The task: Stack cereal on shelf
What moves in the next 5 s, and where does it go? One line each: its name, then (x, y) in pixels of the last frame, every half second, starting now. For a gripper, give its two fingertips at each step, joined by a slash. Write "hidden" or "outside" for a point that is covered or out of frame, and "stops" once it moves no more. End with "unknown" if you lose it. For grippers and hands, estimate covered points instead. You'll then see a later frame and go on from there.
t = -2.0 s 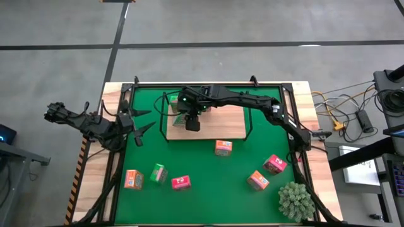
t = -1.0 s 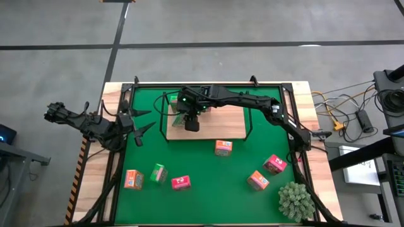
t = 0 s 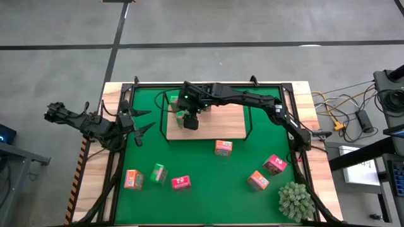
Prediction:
robot's right gripper: (183, 117)/(184, 108) (197, 120)/(197, 118) (188, 119)/(188, 119) (190, 118)/(190, 118) (185, 123)/(185, 123) (188, 117)/(188, 116) (187, 118)/(187, 118) (188, 124)/(188, 124) (184, 123)/(184, 123) (181, 124)/(181, 124) (179, 123)/(179, 122)

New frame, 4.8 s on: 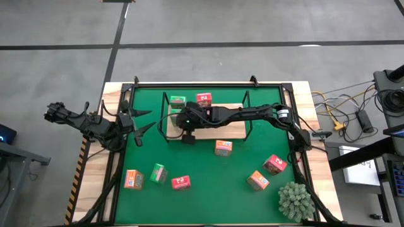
robot's right gripper: (180, 123)/(180, 123) (179, 123)/(179, 123) (177, 121)/(177, 120) (183, 129)/(183, 129) (187, 132)/(187, 131) (188, 116)/(188, 116) (187, 116)/(187, 116) (184, 124)/(184, 124) (184, 118)/(185, 118) (183, 120)/(183, 119) (170, 117)/(170, 117)

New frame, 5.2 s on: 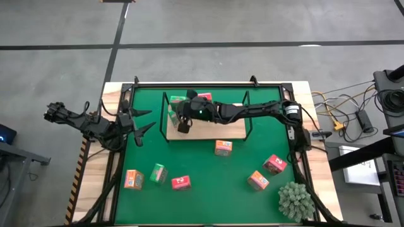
robot's right gripper: (171, 108)/(171, 108) (173, 120)/(173, 120) (171, 119)/(171, 119) (171, 116)/(171, 116) (173, 108)/(173, 108) (180, 107)/(180, 107) (182, 107)/(182, 107) (178, 111)/(178, 111) (178, 117)/(178, 117) (180, 115)/(180, 115) (176, 109)/(176, 109)

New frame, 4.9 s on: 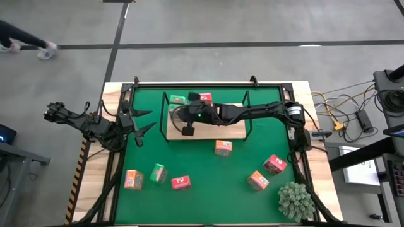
robot's left gripper: (153, 112)/(157, 122) (158, 120)/(160, 129) (176, 145)/(176, 156) (177, 167)/(176, 178) (178, 173)/(177, 184) (176, 171)/(176, 182) (177, 168)/(176, 179) stops
robot's right gripper: (177, 111)/(177, 111) (177, 120)/(177, 120) (196, 154)/(195, 154) (218, 158)/(217, 157) (211, 162)/(211, 162) (197, 176)/(195, 168) (187, 183)/(185, 169) (189, 183)/(187, 169) (183, 186)/(181, 173) (182, 187)/(180, 174) (182, 187)/(181, 176)

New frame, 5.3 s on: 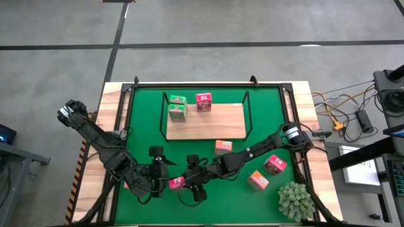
pink cereal box: (178, 183) (181, 181) (189, 152) (201, 125) (205, 115) stops
robot's right gripper: (182, 186)/(181, 177) (185, 185)/(183, 177) (193, 156)/(191, 148) (204, 125)/(203, 118) (208, 112)/(208, 106) (206, 113)/(207, 107) (206, 112)/(206, 107) (206, 113)/(206, 107) (206, 115)/(206, 107) (202, 117)/(202, 108) (200, 123)/(200, 116)

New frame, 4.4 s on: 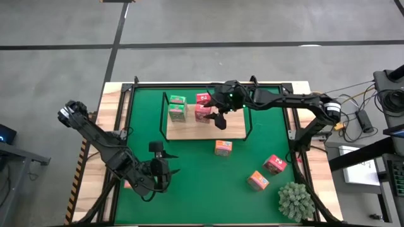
robot's left gripper: (179, 158)/(180, 169) (181, 160)/(182, 171) (181, 162)/(181, 172) (178, 162)/(177, 168) (167, 155)/(167, 157) (158, 134)/(159, 136) stops
robot's right gripper: (203, 116)/(203, 107) (200, 123)/(200, 116) (200, 123)/(200, 117) (200, 131)/(199, 128) (199, 128)/(199, 127) (202, 115)/(202, 114) (196, 105)/(196, 105) (193, 105)/(193, 105) (195, 110)/(195, 110) stops

